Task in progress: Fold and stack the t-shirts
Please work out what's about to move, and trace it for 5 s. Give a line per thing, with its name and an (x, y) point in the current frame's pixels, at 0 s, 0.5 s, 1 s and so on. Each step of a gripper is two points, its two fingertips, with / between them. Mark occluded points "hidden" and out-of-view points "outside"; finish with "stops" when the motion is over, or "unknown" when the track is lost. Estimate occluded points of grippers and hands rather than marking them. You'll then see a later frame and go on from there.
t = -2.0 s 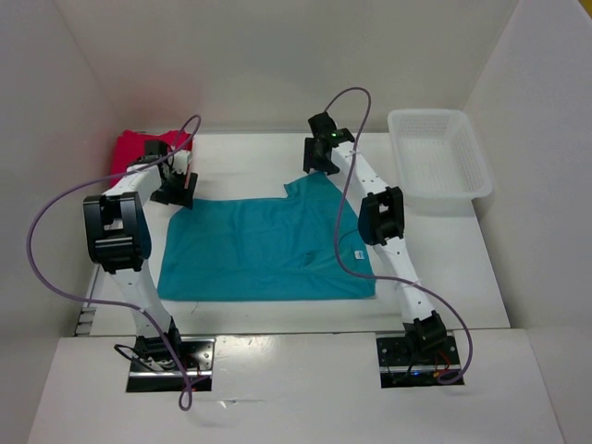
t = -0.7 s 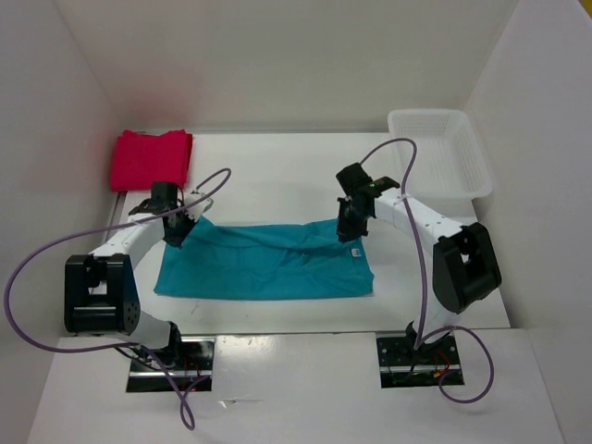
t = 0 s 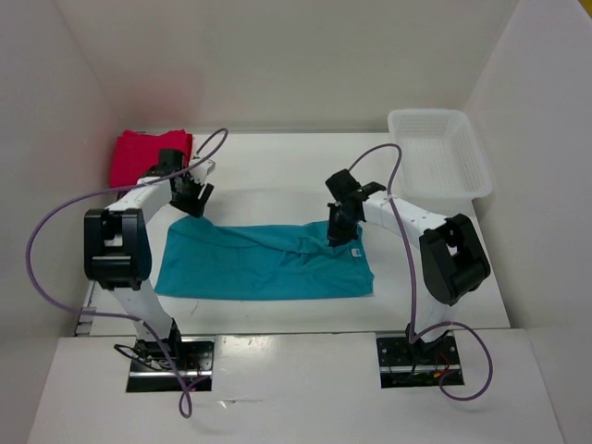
robot's left gripper: (184, 205)/(202, 214) (193, 211)/(208, 215) (200, 207)/(212, 210) (207, 210)/(207, 210) (192, 217)/(192, 217) (177, 249)/(177, 249) (170, 248)/(170, 248) (163, 249)/(170, 257) (150, 256)/(162, 269) (171, 232)/(184, 242) (165, 250)/(177, 261)
robot's right gripper: (331, 245)/(331, 245) (328, 248)/(328, 248) (329, 248)/(329, 248) (330, 248)/(330, 248) (332, 250)/(332, 250) (339, 251)/(339, 251) (342, 249)/(342, 249) (337, 258)/(348, 259) (325, 241)/(338, 242) (308, 228)/(308, 228) (304, 248)/(304, 248)

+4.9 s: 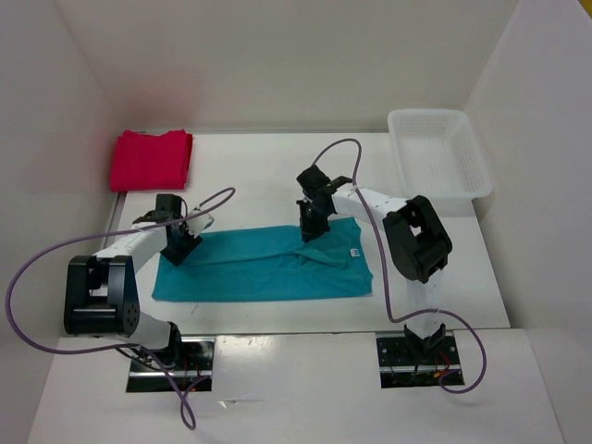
teal t-shirt: (265, 264) (265, 264) (265, 265) (265, 265) (262, 262) (256, 260) (252, 249) (261, 219) (265, 215) stops
robot's left gripper: (166, 250)/(178, 261) (158, 254)/(170, 265) (148, 250)/(165, 263) (142, 232)/(164, 245) (144, 232)/(167, 244) (149, 228)/(164, 236) (145, 236)/(164, 247) (140, 249)/(161, 260) (158, 239)/(179, 251) (171, 231)/(194, 240) (178, 229)/(201, 238)
robot's right gripper: (303, 241)/(303, 241) (307, 262)/(307, 262) (297, 270)/(297, 270) (343, 237)/(360, 243) (353, 281)/(373, 293) (355, 294)/(355, 294) (344, 228)/(344, 228) (341, 166)/(343, 166) (339, 152)/(366, 156) (270, 240)/(296, 237) (237, 288)/(259, 285)

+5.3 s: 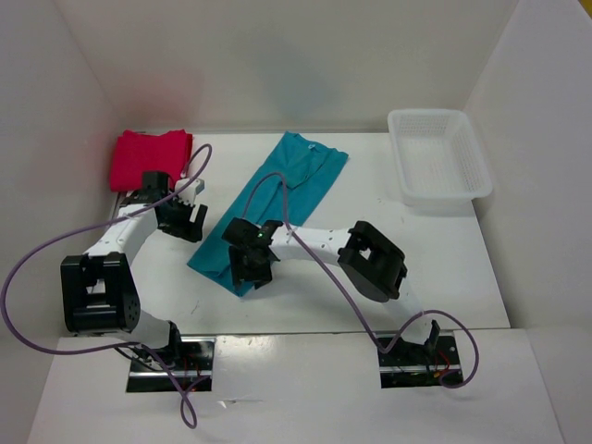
teal t-shirt: (266, 214) (278, 220) (289, 227) (296, 231) stops
robot's left gripper: (179, 229)/(201, 238) (181, 230)/(203, 239) (225, 211)/(236, 236) (238, 202)/(236, 231) (230, 235)/(223, 258) (262, 284)/(241, 299) (277, 295)/(257, 303) (261, 307)/(261, 307) (260, 310)/(258, 311) (262, 312)/(261, 312) (264, 306)/(264, 306)
robot's right gripper: (237, 289)/(255, 287) (261, 286)/(261, 286) (318, 304)/(319, 304) (320, 303)/(335, 306) (316, 297)/(335, 301) (313, 300)/(332, 304) (314, 305)/(327, 307) (321, 306)/(321, 306) (314, 309)/(330, 312) (317, 316)/(327, 318) (323, 318)/(323, 318)

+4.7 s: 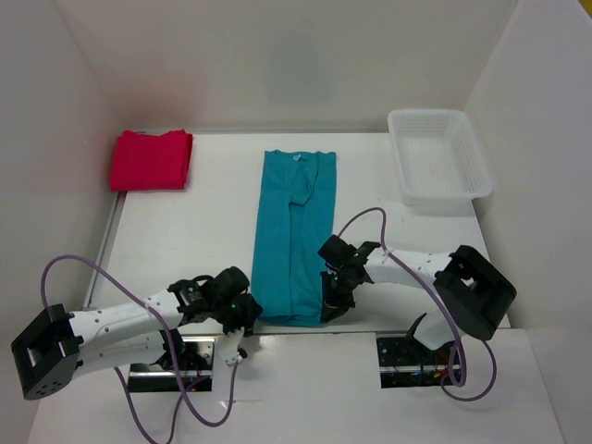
teal t-shirt: (293, 239) (294, 233) (296, 212) (297, 206) stops
robot's left gripper: (262, 312)/(261, 312) (270, 293)/(270, 293) (268, 232)/(268, 232) (268, 212)/(268, 212) (272, 205)/(272, 205) (267, 196)/(267, 214) (239, 174)/(249, 198) (221, 179)/(236, 202) (224, 185)/(235, 210) (258, 225)/(248, 253) (264, 234)/(253, 259)
robot's right gripper: (322, 320)/(324, 320) (323, 302)/(323, 302) (333, 241)/(333, 241) (328, 206)/(328, 206) (332, 201)/(332, 201) (328, 191)/(341, 196) (317, 209)/(317, 209) (308, 217)/(308, 217) (304, 181)/(304, 181) (328, 207)/(345, 209) (317, 242)/(336, 246)

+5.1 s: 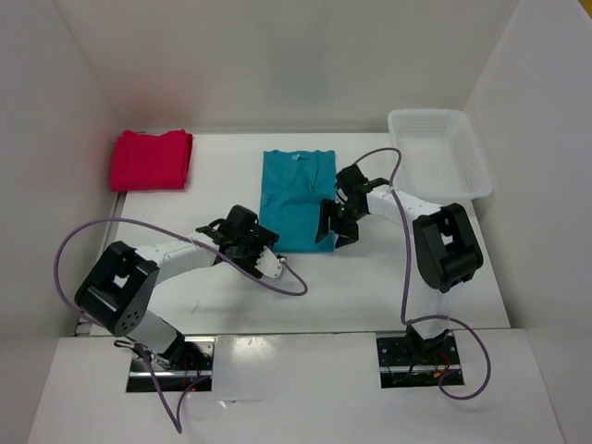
teal t-shirt: (298, 202) (298, 202) (298, 202) (298, 202) (295, 204) (295, 223) (298, 238) (302, 242) (302, 237) (305, 225) (312, 213)
robot's left gripper: (266, 236)/(255, 259) (266, 239)/(262, 250) (264, 243)/(262, 249) (264, 243)/(262, 249) (262, 249)/(262, 249) (258, 265)/(258, 265) (260, 265)/(260, 265) (263, 228)/(263, 228) (269, 213)/(269, 213) (273, 196)/(273, 196) (280, 187)/(281, 188)
robot's right gripper: (316, 242)/(335, 246) (317, 252)/(335, 257) (319, 252)/(329, 255) (321, 249)/(332, 253) (329, 251)/(329, 251) (329, 272)/(329, 272) (332, 277)/(332, 277) (342, 246)/(342, 246) (341, 237)/(341, 237) (342, 221)/(342, 221) (344, 210)/(344, 210)

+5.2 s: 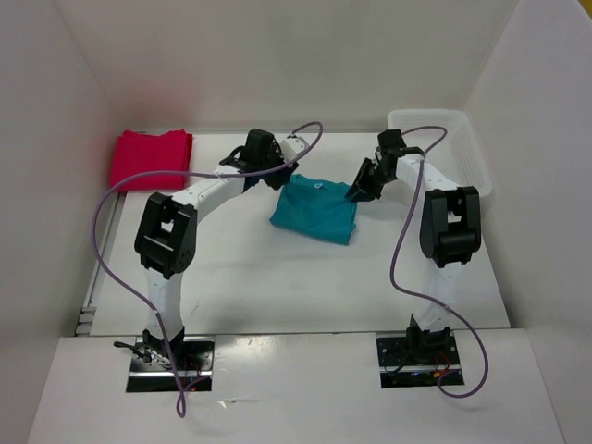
teal t-shirt: (316, 209) (316, 209) (318, 212) (316, 223) (308, 247) (309, 252) (310, 254) (310, 254) (310, 254) (311, 248) (312, 241)
robot's left gripper: (282, 173)/(289, 182) (265, 173)/(283, 189) (266, 216)/(283, 227) (268, 244)/(275, 249) (250, 231)/(264, 240) (265, 217)/(277, 231) (270, 229)/(280, 242) (277, 235)/(281, 241) (281, 237)/(281, 237) (285, 218)/(285, 218) (285, 204)/(285, 204)
robot's right gripper: (346, 196)/(352, 200) (346, 181)/(363, 190) (335, 231)/(354, 240) (343, 251)/(344, 251) (334, 283)/(339, 284) (326, 247)/(356, 250) (332, 229)/(346, 231) (330, 234)/(350, 237) (340, 240)/(343, 241) (344, 228)/(344, 228) (351, 218)/(351, 218)

